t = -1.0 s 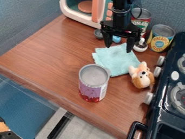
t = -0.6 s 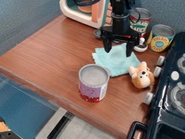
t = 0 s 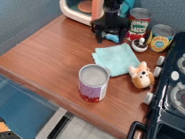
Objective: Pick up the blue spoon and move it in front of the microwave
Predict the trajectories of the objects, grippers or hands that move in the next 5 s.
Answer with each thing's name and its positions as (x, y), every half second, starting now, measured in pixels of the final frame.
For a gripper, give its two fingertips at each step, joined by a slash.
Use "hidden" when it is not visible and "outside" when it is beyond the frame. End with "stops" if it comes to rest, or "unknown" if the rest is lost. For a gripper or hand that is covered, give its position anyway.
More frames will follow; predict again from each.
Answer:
blue-handled spoon with gray bowl: (108, 37) (108, 37) (108, 37) (107, 37) (106, 36) (105, 35) (101, 35) (85, 21) (74, 21) (65, 21) (64, 27)
black robot gripper: (100, 43)/(120, 43) (107, 40)/(125, 37) (112, 44)/(129, 38) (110, 43)/(126, 38) (110, 44)/(122, 40) (109, 44)/(118, 41) (106, 44)/(115, 42) (88, 31)/(98, 29) (73, 29)/(82, 30) (60, 29)/(69, 31) (59, 35)/(68, 37)

